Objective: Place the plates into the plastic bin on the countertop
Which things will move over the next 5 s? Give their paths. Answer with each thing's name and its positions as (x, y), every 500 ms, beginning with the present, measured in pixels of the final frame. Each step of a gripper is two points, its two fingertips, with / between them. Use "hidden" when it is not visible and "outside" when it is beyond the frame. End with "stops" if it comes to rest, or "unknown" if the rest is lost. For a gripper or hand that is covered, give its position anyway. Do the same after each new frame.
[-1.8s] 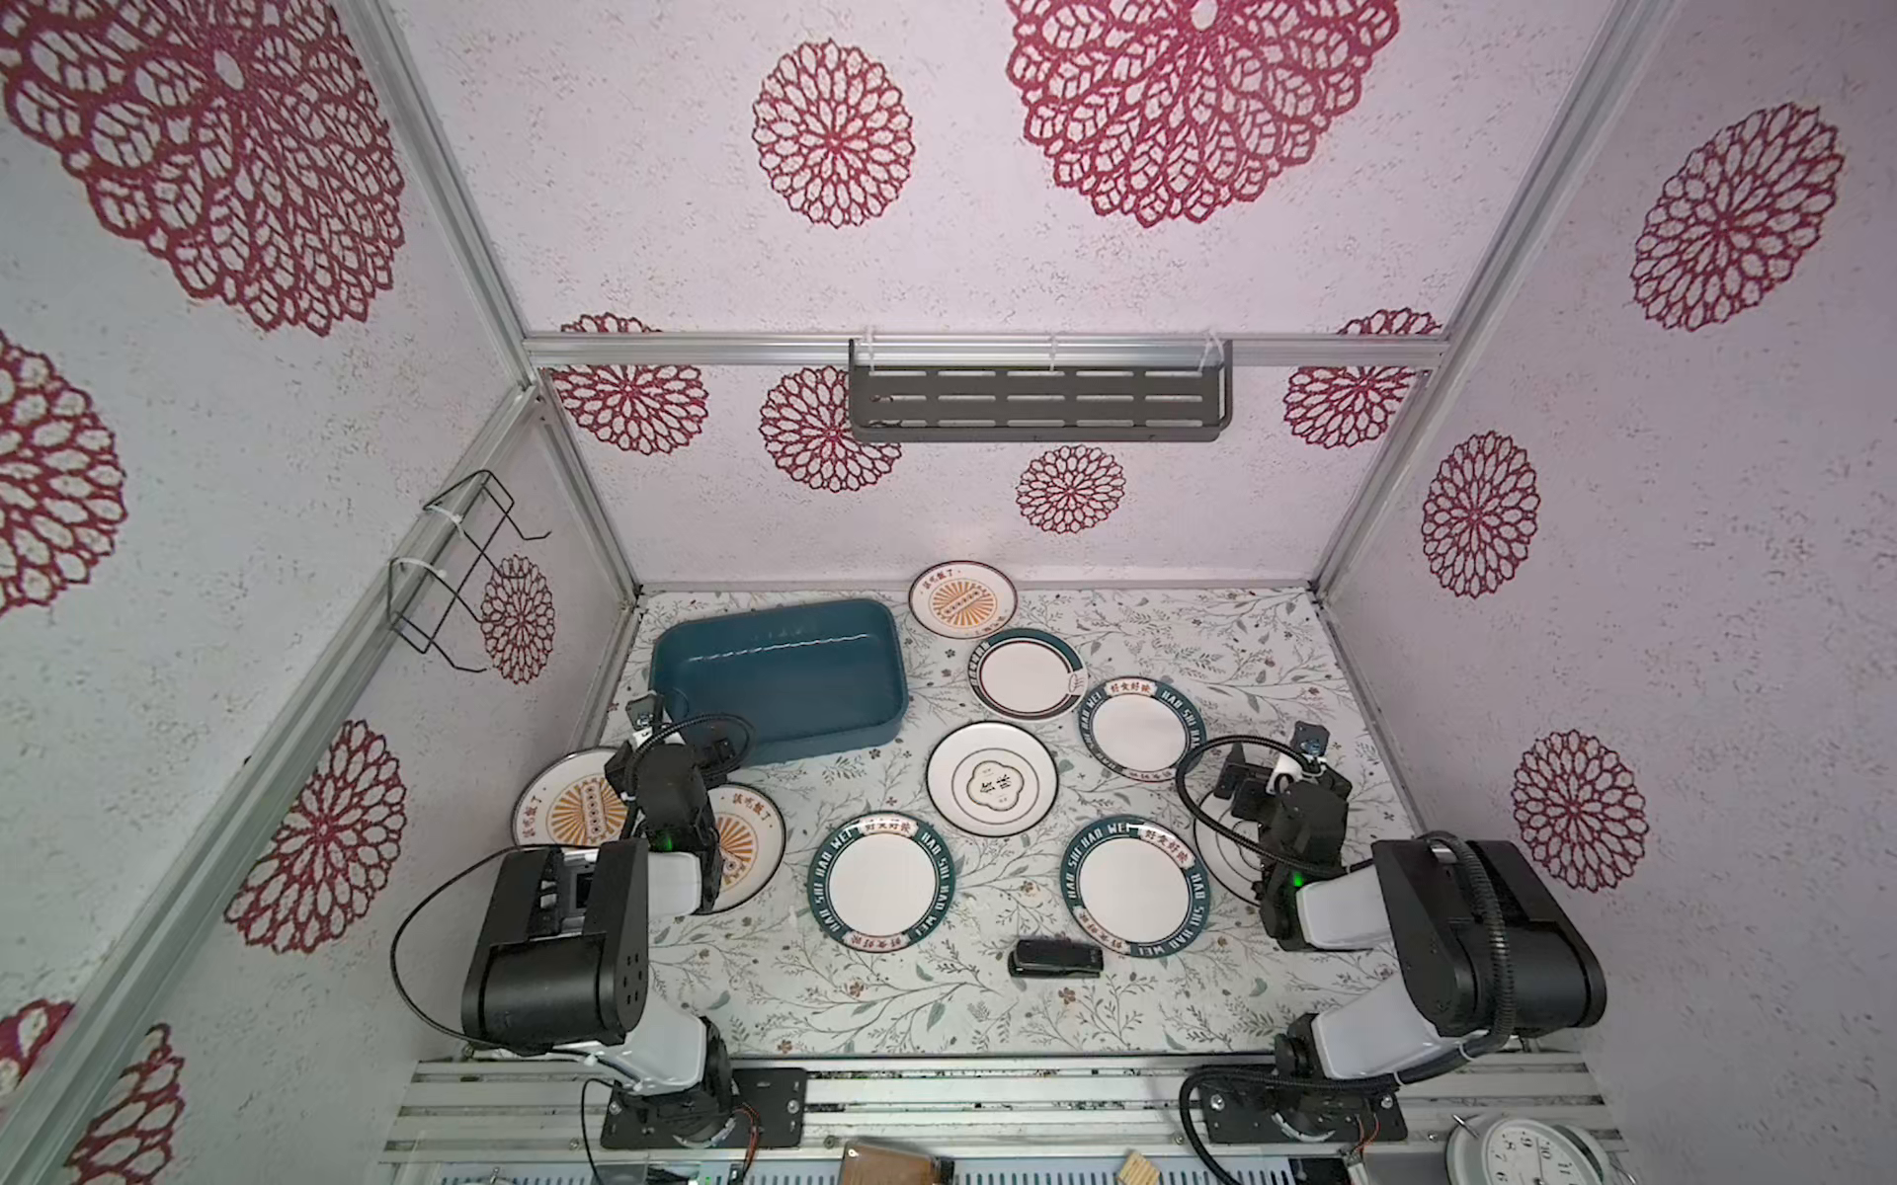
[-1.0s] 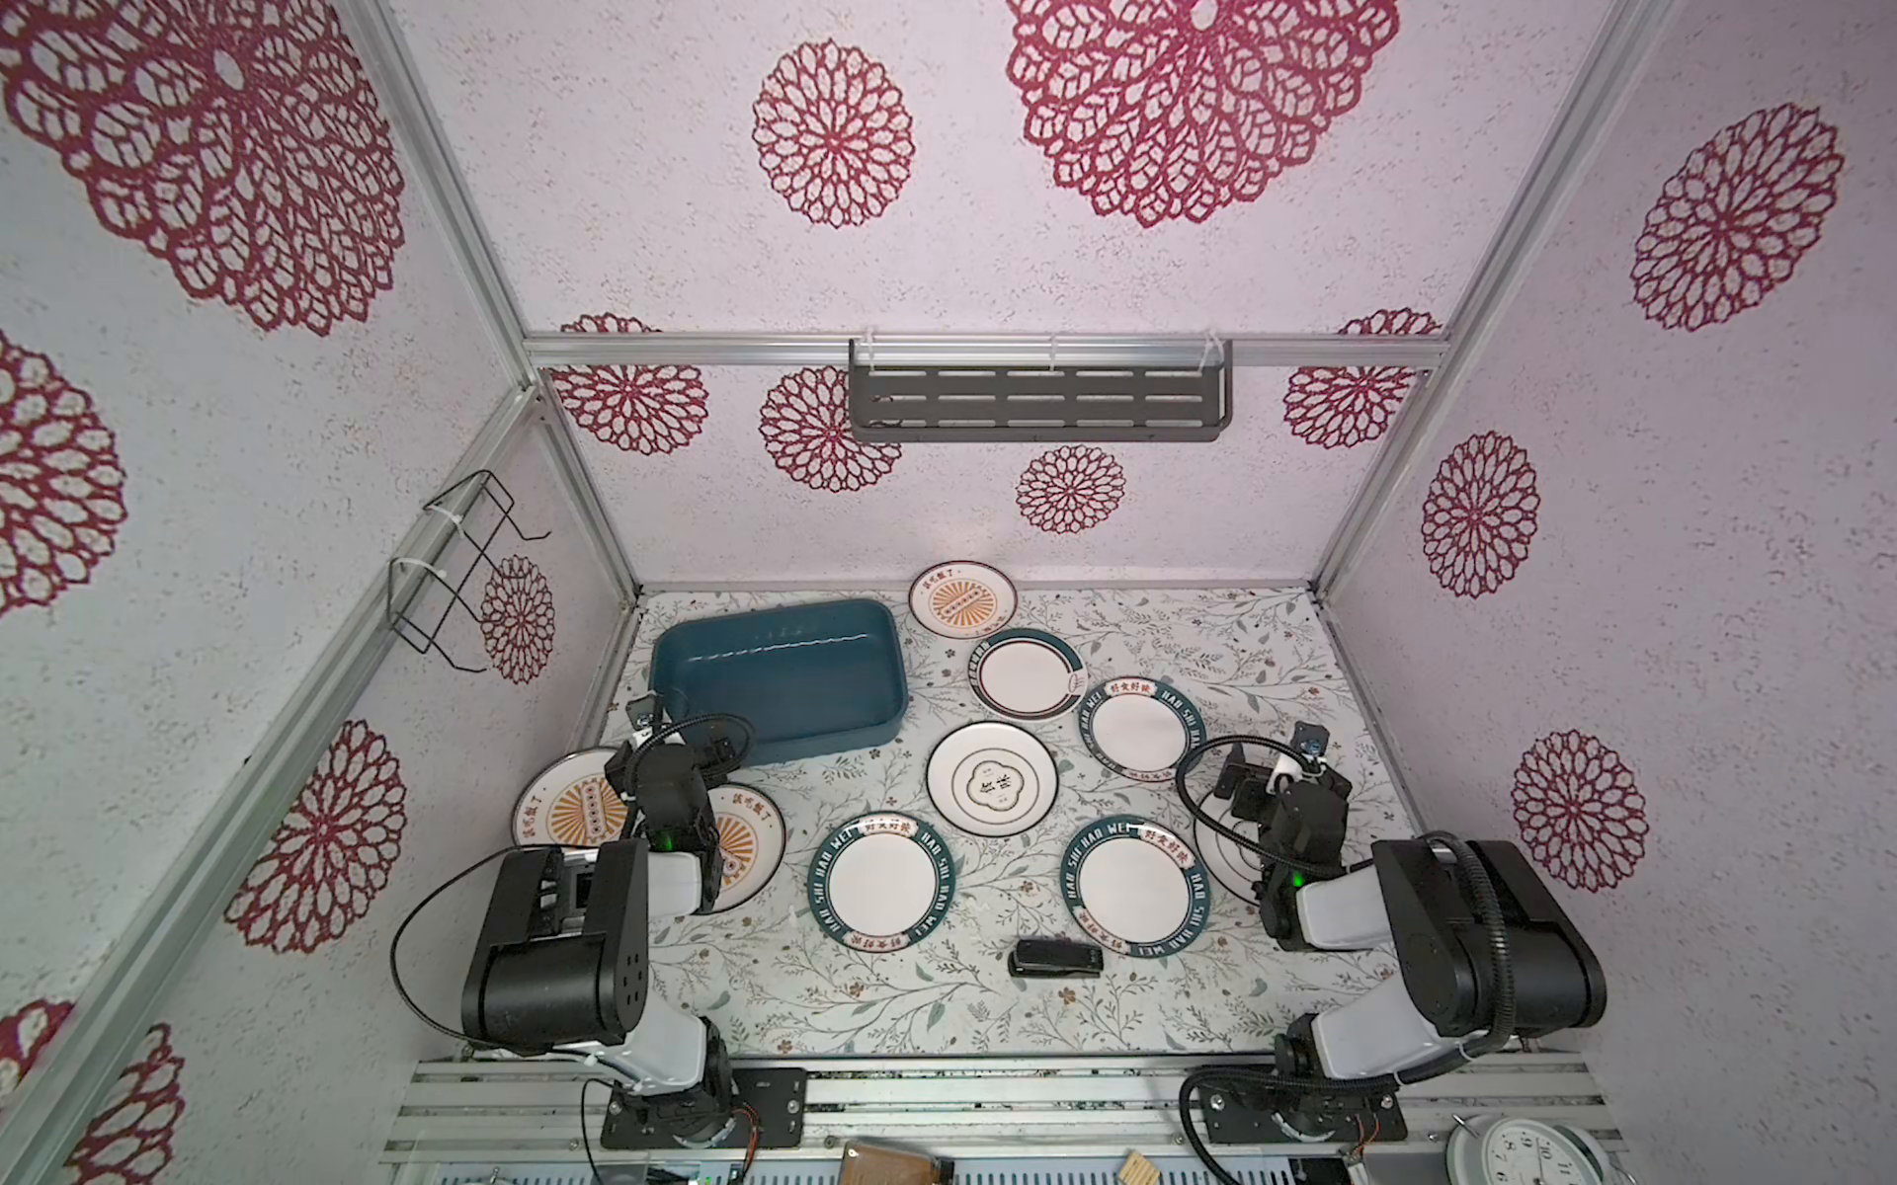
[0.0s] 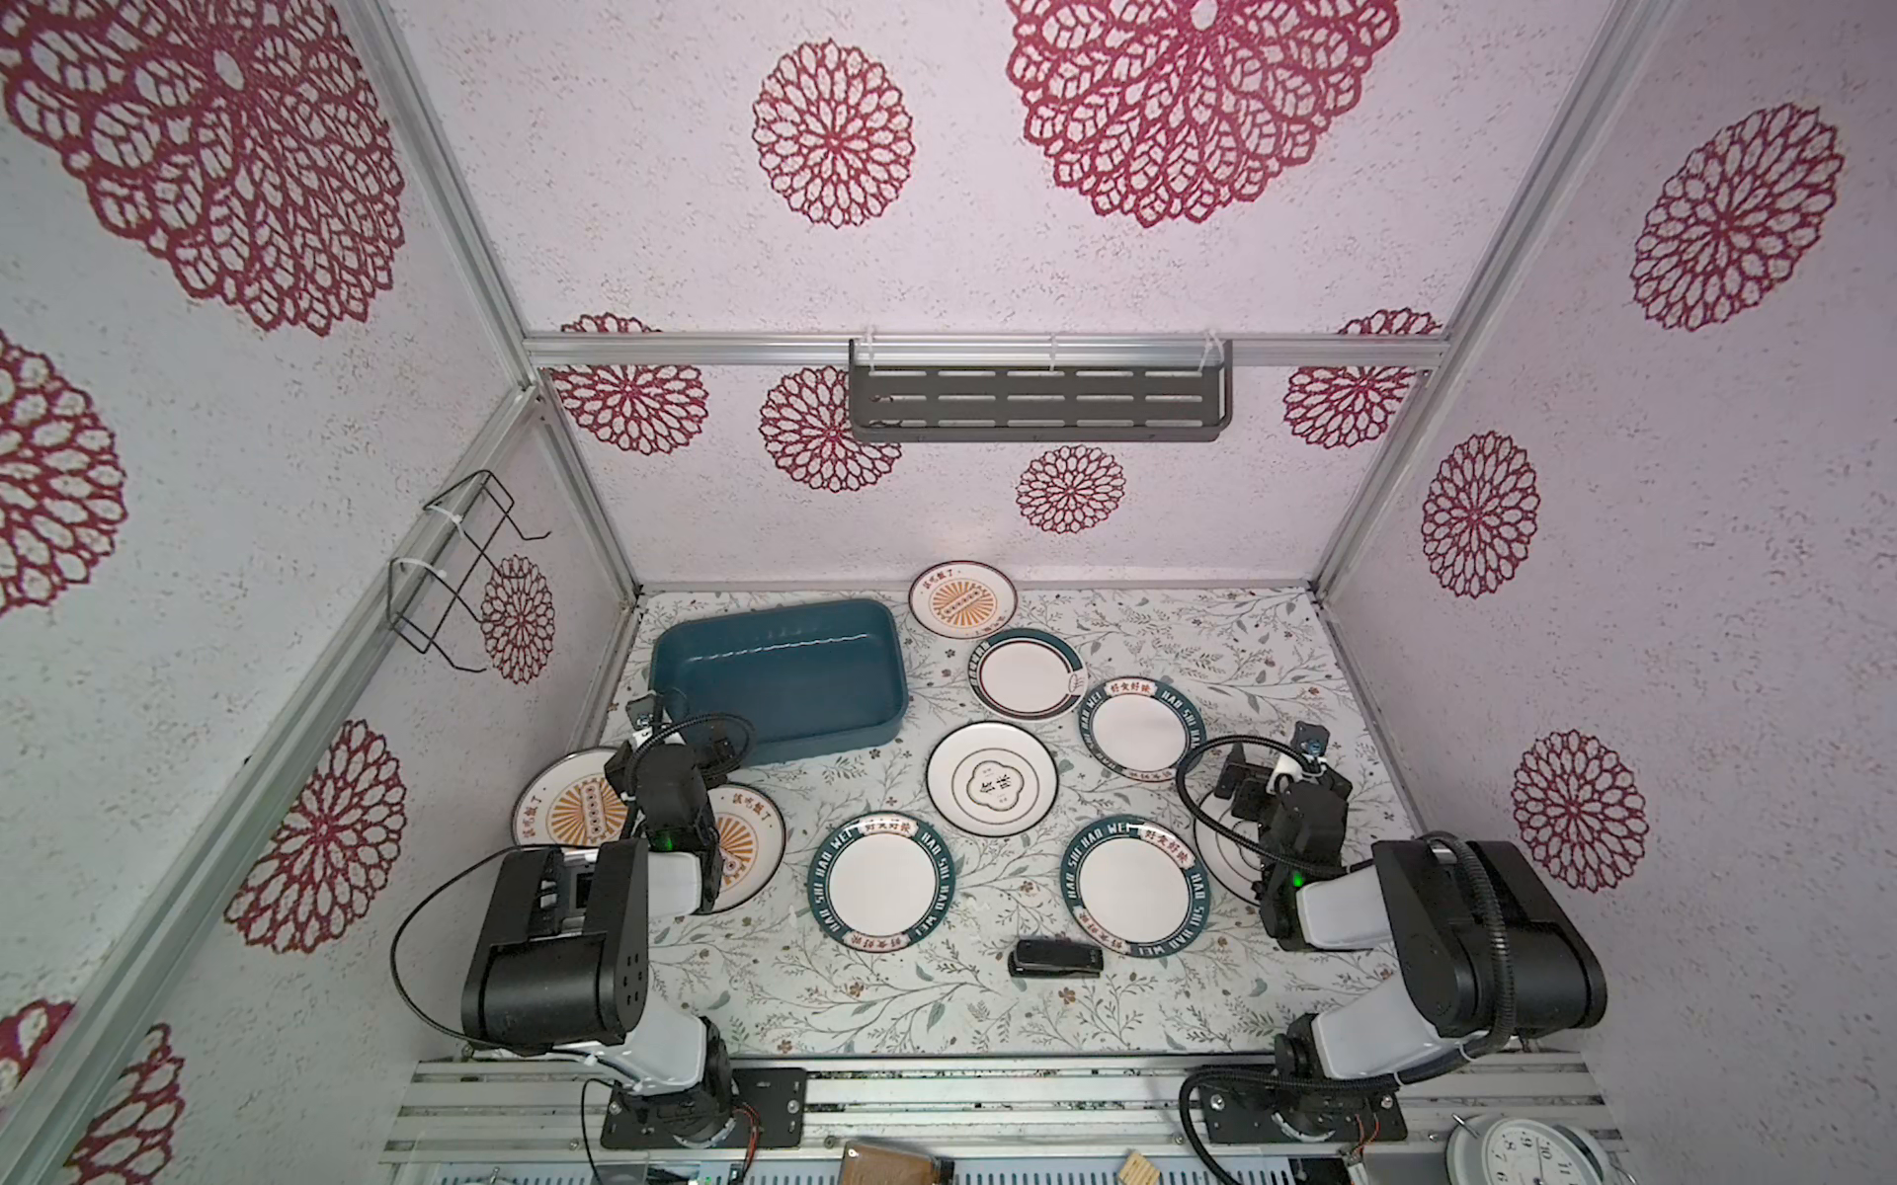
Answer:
robot's left gripper: (629, 746)/(702, 719) (620, 636)/(695, 600) (809, 638)/(865, 595) (755, 688)/(796, 636) (685, 813)/(706, 745) (654, 862)/(647, 790) (622, 888)/(592, 822) (598, 883)/(565, 821) (581, 884)/(552, 826) (587, 860)/(566, 826) (568, 845)/(565, 842)
robot's right gripper: (1239, 738)/(1314, 753) (1243, 606)/(1314, 633) (1019, 640)/(1068, 667) (968, 607)/(1001, 618) (981, 614)/(1030, 636) (975, 568)/(1037, 578) (949, 534)/(1001, 529) (921, 565)/(964, 561) stops

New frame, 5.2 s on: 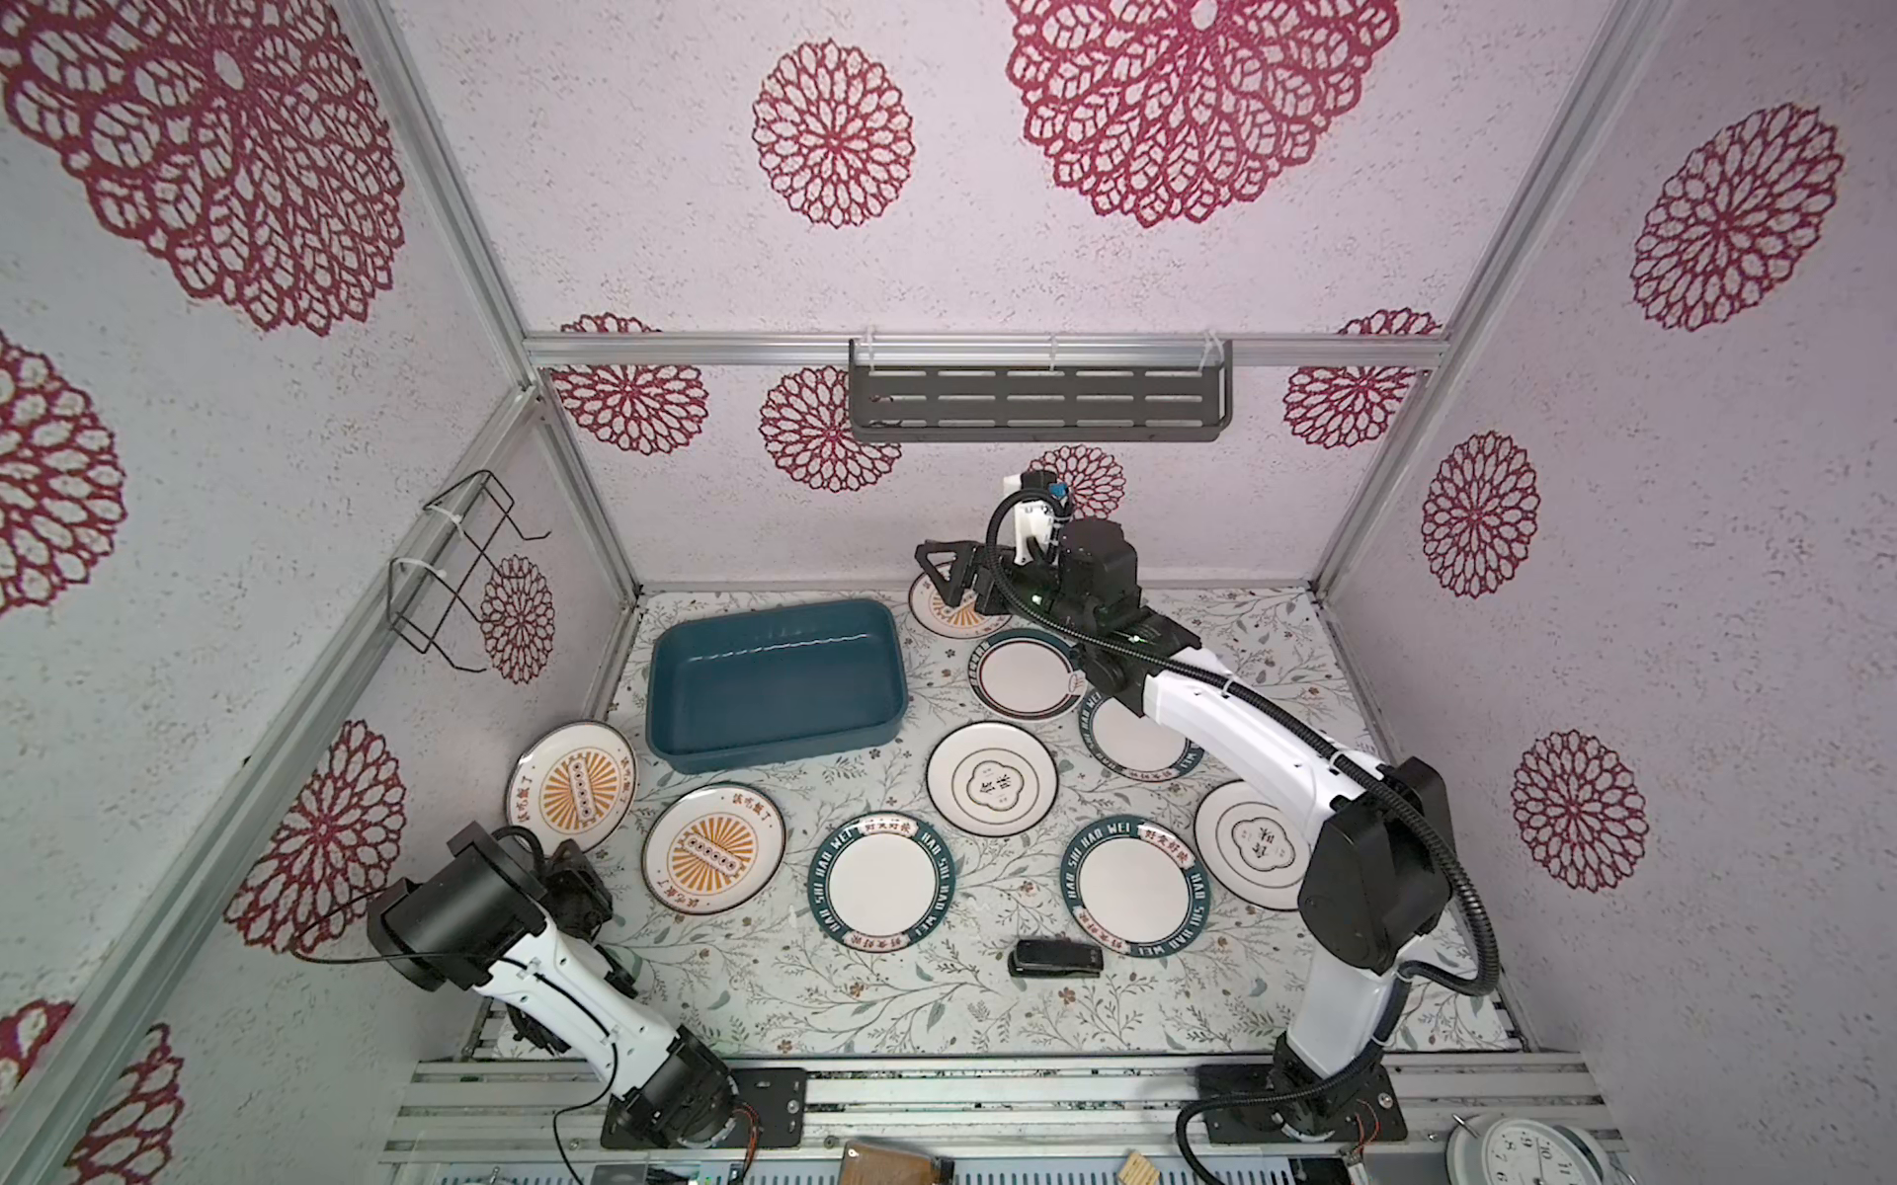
orange sunburst plate: (572, 788) (599, 738) (705, 655) (763, 651) (799, 668) (820, 674) stops
robot's left gripper: (575, 848)/(572, 845) (596, 800)/(594, 797) (660, 695)/(660, 690) (729, 663)/(731, 659) (756, 676)/(759, 673) (775, 679)/(781, 673) (747, 695)/(781, 663) (656, 691)/(708, 637) (686, 878)/(697, 799) (729, 947)/(727, 865) (737, 921)/(732, 853)
robot's right gripper: (920, 550)/(968, 551) (920, 552)/(968, 552) (943, 560)/(992, 563) (995, 569)/(1050, 574) (1029, 572)/(1088, 581) (1042, 566)/(1103, 577) (1043, 575)/(1103, 588) (993, 591)/(1051, 598) (946, 587)/(1002, 587) (983, 606)/(1041, 609) (996, 600)/(1053, 607)

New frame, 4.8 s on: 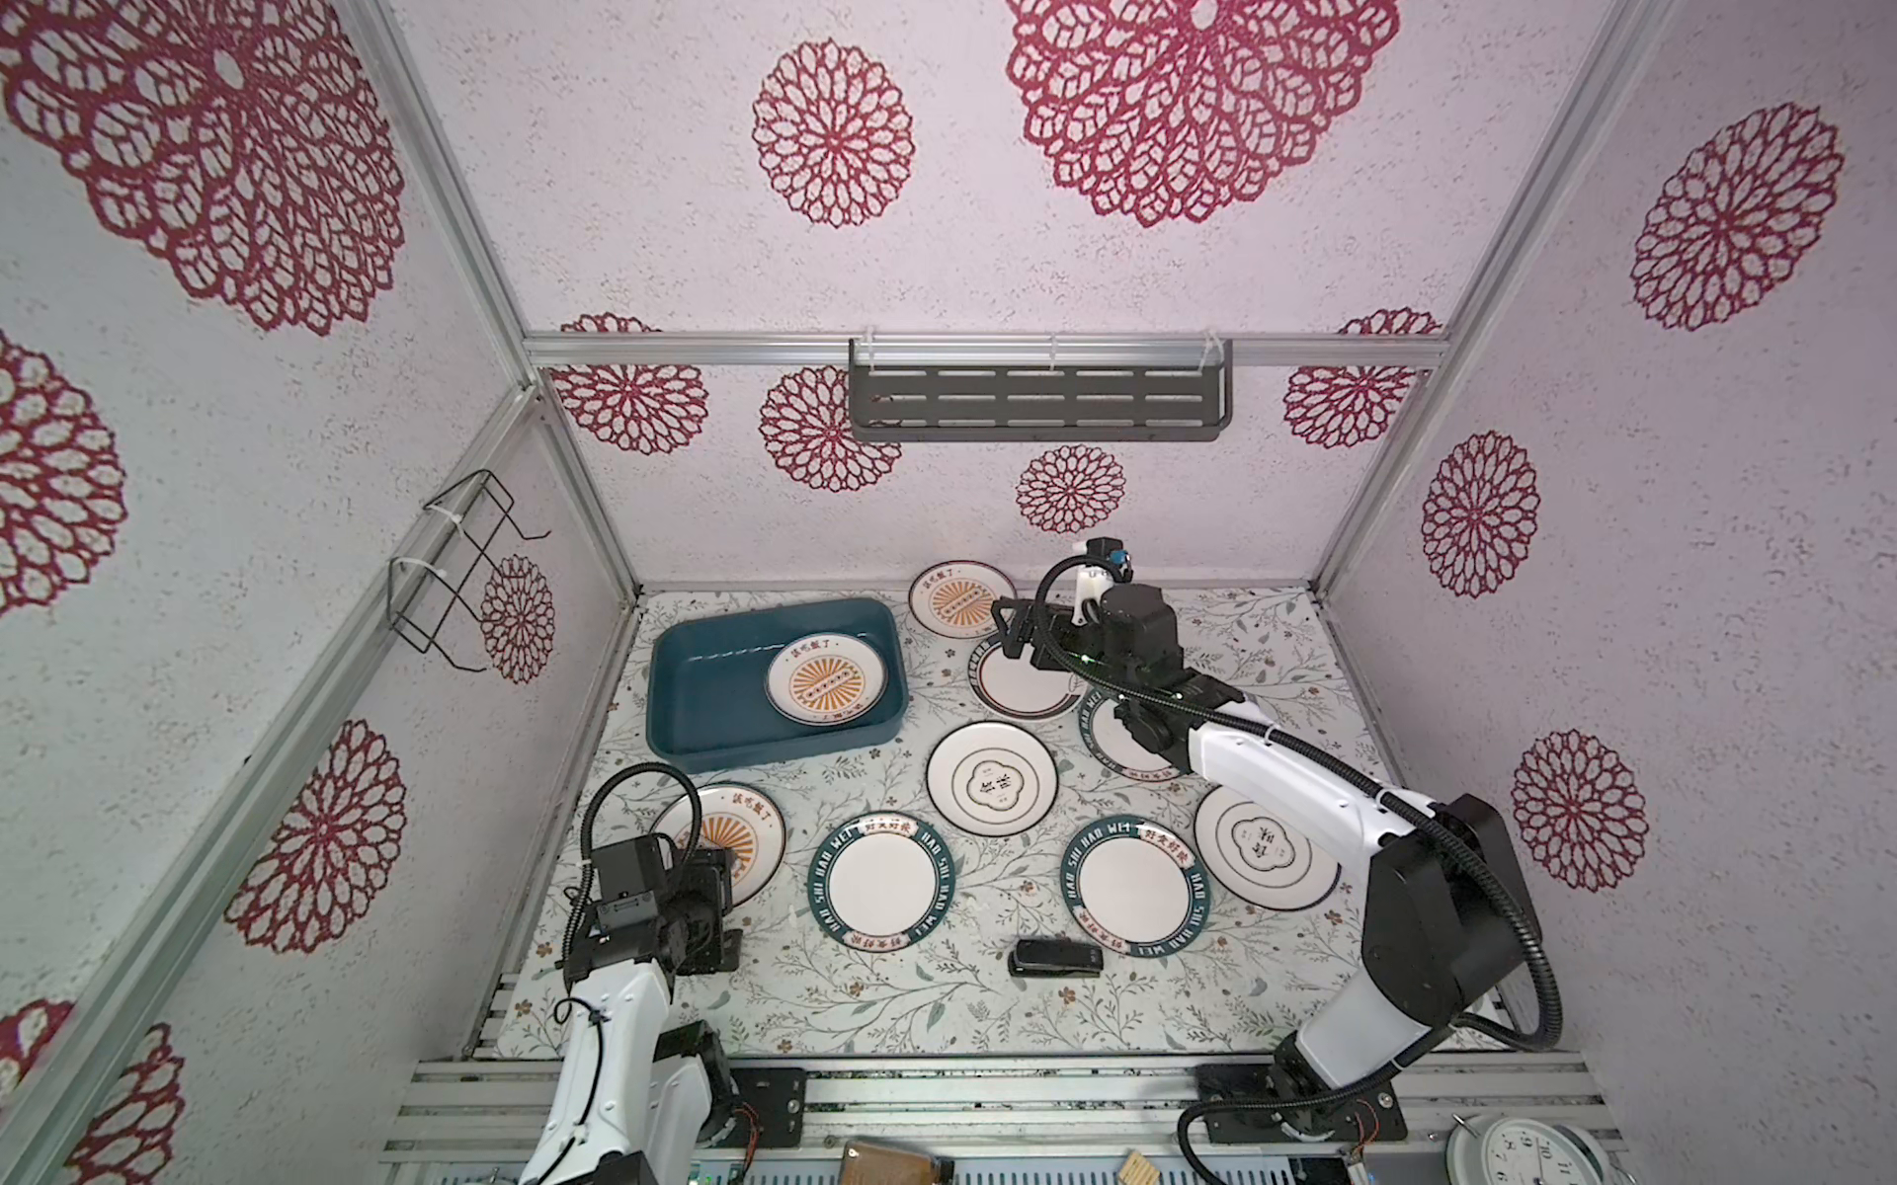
orange sunburst plate: (714, 847) (714, 839) (714, 838) (714, 833) (714, 827) (723, 837) (733, 792) (740, 678) (779, 635) (810, 648) (820, 661)
robot's left gripper: (739, 934)/(735, 860) (741, 906)/(735, 854) (733, 909)/(728, 873) (728, 900)/(725, 875) (722, 883)/(722, 879) (724, 903)/(723, 898) (722, 855)/(722, 850) (712, 731)/(713, 727) (743, 671)/(745, 667) (773, 673)/(776, 670) (787, 687)/(789, 684)
robot's right gripper: (994, 604)/(1051, 610) (998, 582)/(1056, 590) (998, 580)/(1059, 588) (999, 582)/(1060, 590) (1002, 580)/(1063, 589) (1001, 578)/(1062, 587) (991, 562)/(1051, 571) (982, 565)/(1041, 570) (925, 591)/(960, 584) (907, 612)/(945, 602) (914, 609)/(957, 598)

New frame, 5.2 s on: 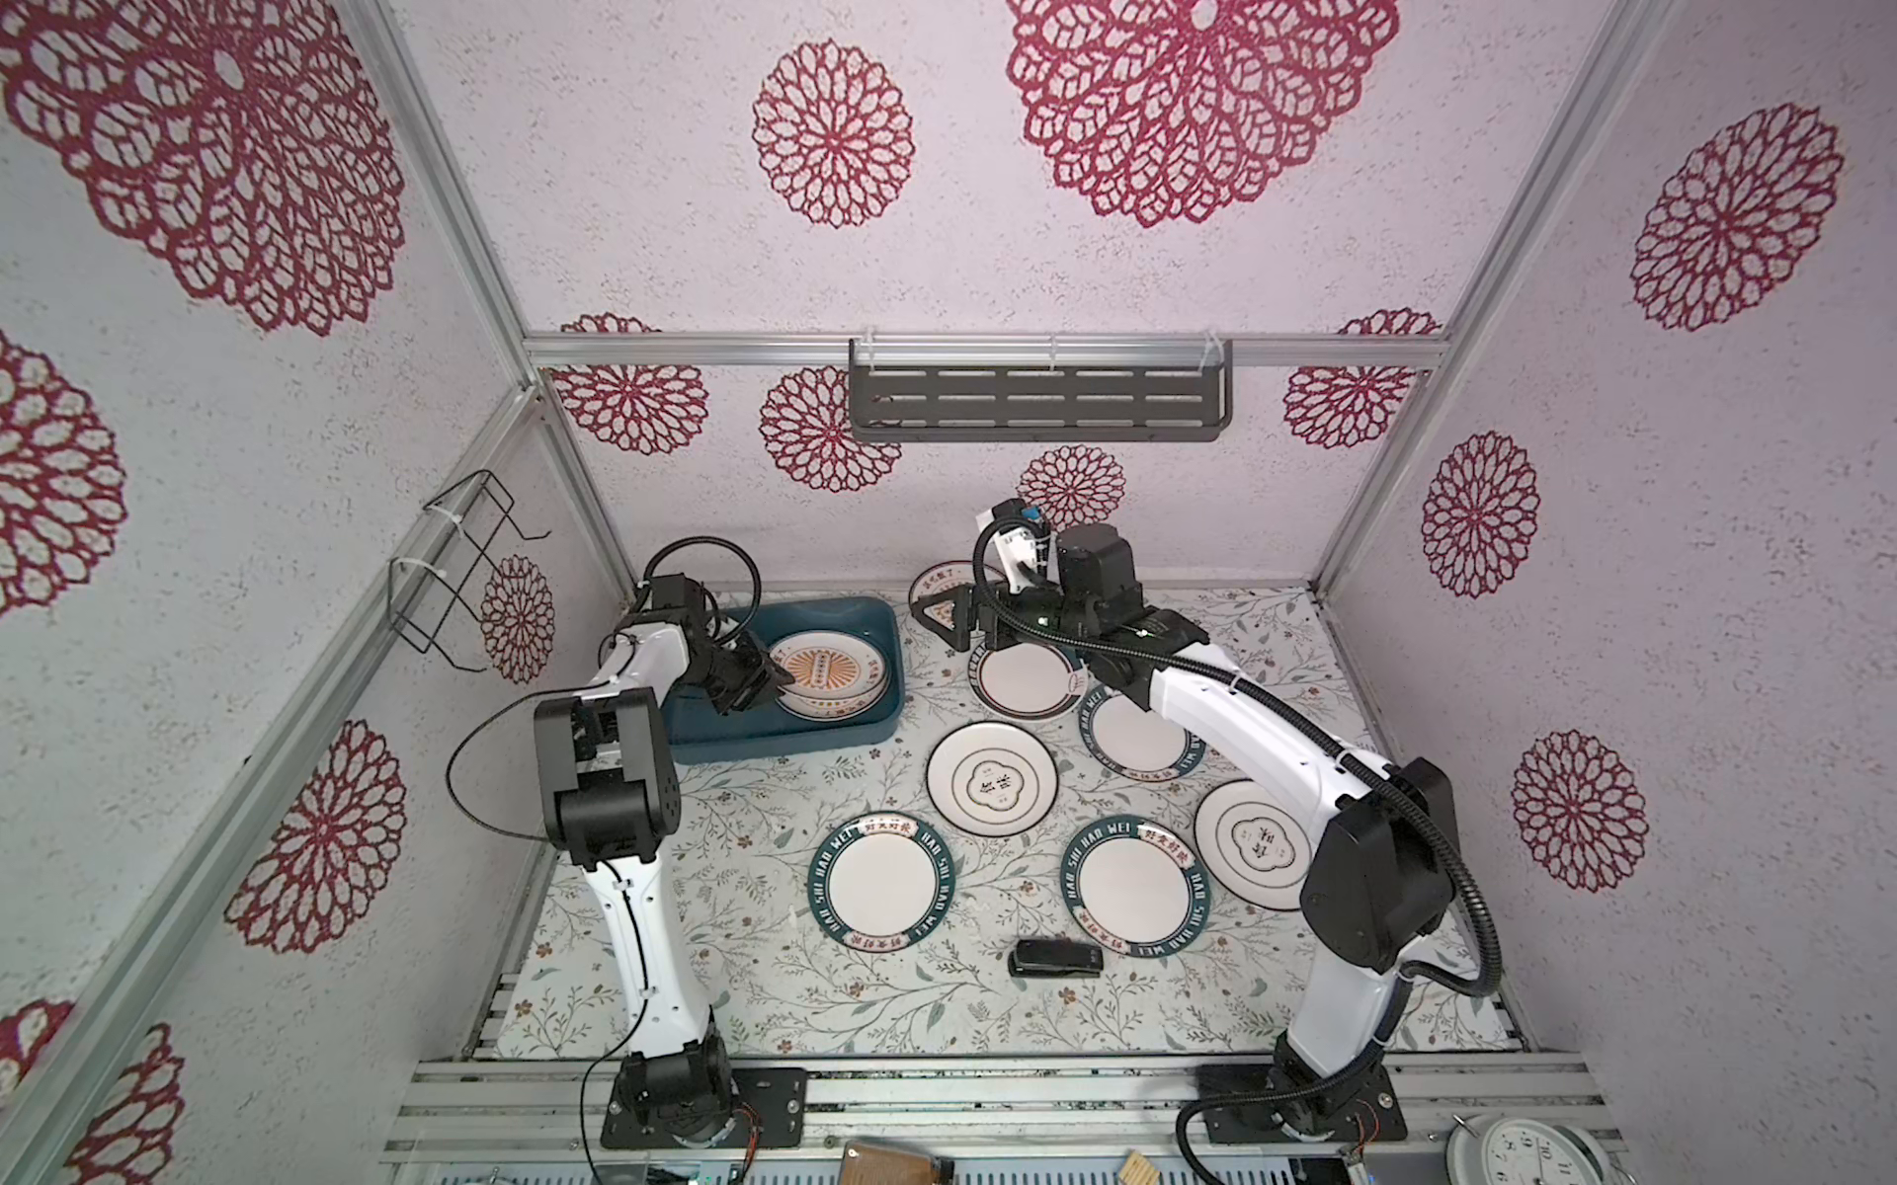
green-rimmed white plate: (880, 880) (880, 880) (880, 880) (880, 880) (880, 880) (898, 874) (898, 874) (904, 871) (910, 868) (907, 844) (904, 823)
robot's left gripper: (785, 690)/(795, 679) (764, 688)/(795, 659) (741, 649)/(799, 617) (787, 841)/(841, 796) (806, 910)/(857, 856) (835, 900)/(875, 851) (836, 899)/(876, 850) (841, 898)/(882, 852) (859, 891)/(889, 859) (874, 857)/(887, 842) (875, 834)/(880, 829)
robot's right gripper: (914, 608)/(958, 597) (919, 614)/(963, 603) (934, 608)/(982, 599) (934, 713)/(987, 711) (935, 831)/(984, 833) (909, 824)/(950, 830) (919, 822)/(964, 835) (926, 841)/(975, 855) (912, 848)/(961, 856) (909, 851)/(958, 857) (906, 818)/(955, 820)

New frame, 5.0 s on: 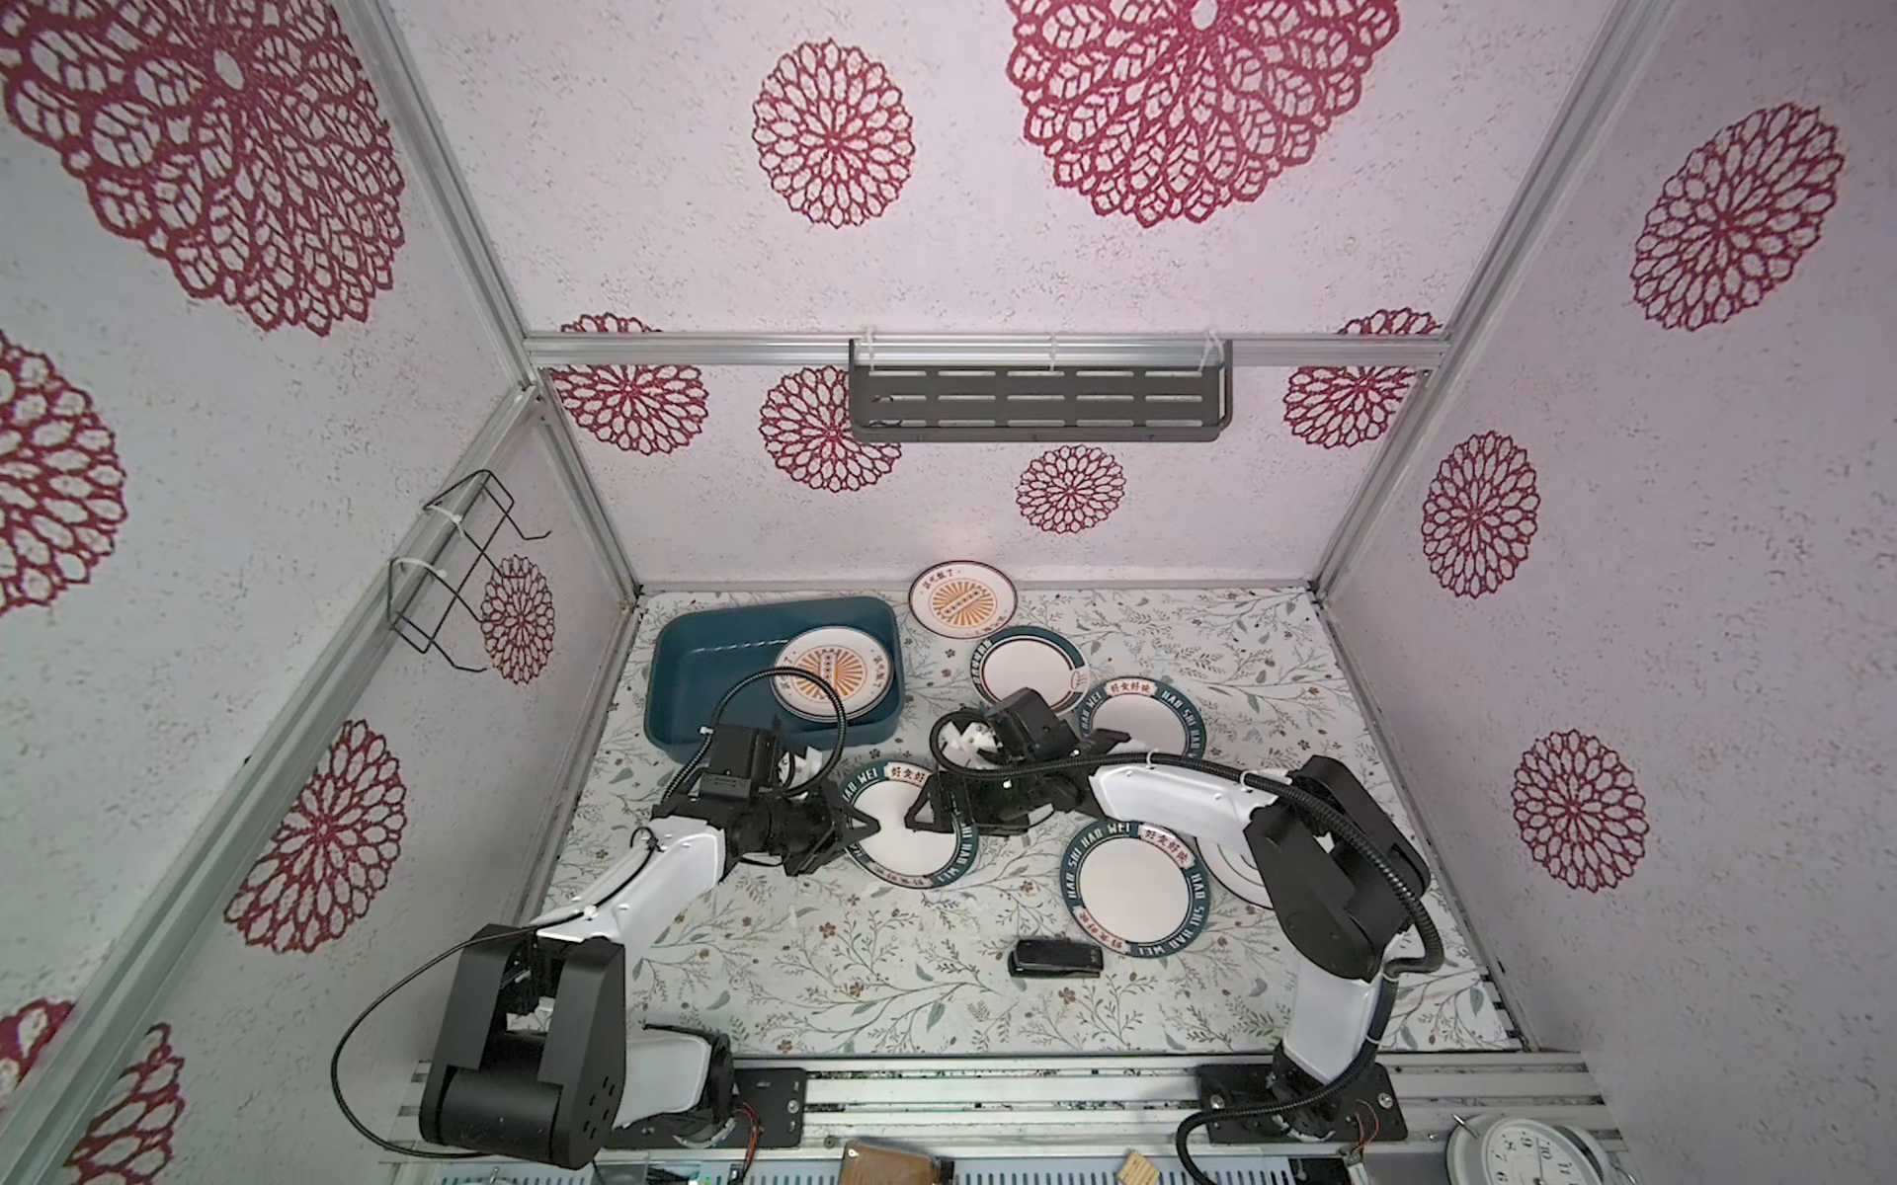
green-rimmed white plate: (904, 824) (904, 767) (850, 708) (776, 642) (743, 615) (796, 638) (826, 650) (833, 656) stops
robot's left gripper: (875, 834)/(880, 829) (871, 777)/(876, 772) (823, 719)/(827, 714) (750, 658)/(753, 652) (721, 631)/(724, 625) (772, 651)/(775, 646) (802, 661)/(805, 657) (809, 667)/(812, 662) (802, 671)/(815, 655) (781, 688)/(815, 654) (743, 707)/(798, 675)
robot's right gripper: (906, 818)/(955, 820) (925, 712)/(978, 714) (961, 676)/(1020, 685) (920, 607)/(980, 610) (925, 566)/(985, 570) (930, 553)/(988, 560) (940, 546)/(998, 553) (946, 539)/(1004, 546) (947, 544)/(1005, 551) (969, 583)/(1028, 594) (971, 590)/(1033, 601)

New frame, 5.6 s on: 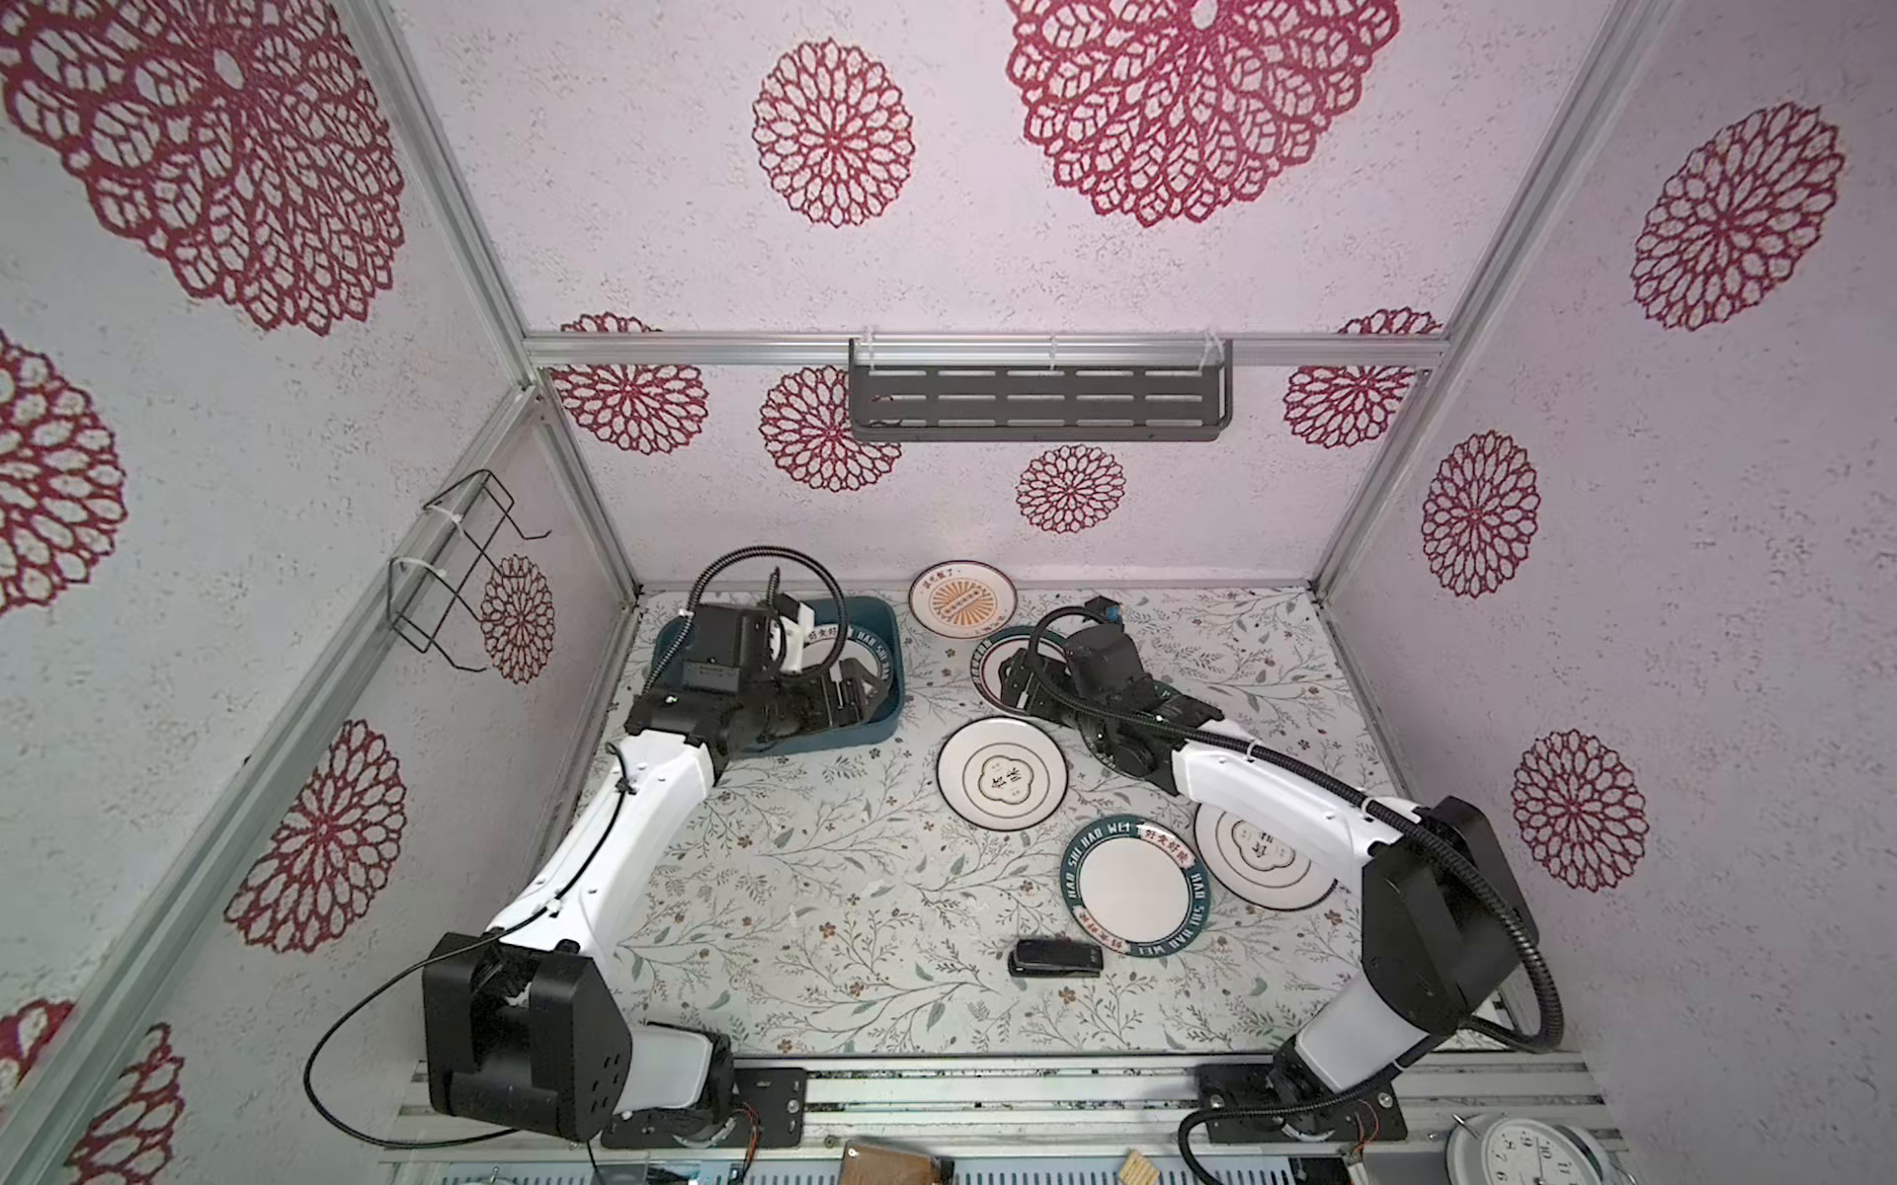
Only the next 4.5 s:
white plate with thin dark rings: (1002, 773) (1002, 773) (1001, 772) (999, 771) (1001, 768) (1002, 727) (933, 660) (832, 631) (815, 644) (822, 651)
robot's left gripper: (821, 706)/(882, 690) (897, 761)/(956, 752) (928, 757)/(979, 751) (942, 772)/(981, 765) (955, 765)/(966, 761) (961, 733)/(965, 731) (874, 650)/(877, 647) (774, 636)/(777, 633) (779, 661)/(782, 657) (790, 660)/(792, 657)
robot's right gripper: (1002, 664)/(1061, 685) (1021, 710)/(1079, 732) (1018, 727)/(1071, 753) (1002, 730)/(1052, 757) (1002, 727)/(1050, 754) (1010, 710)/(1060, 734) (994, 584)/(1046, 598) (931, 533)/(977, 540) stops

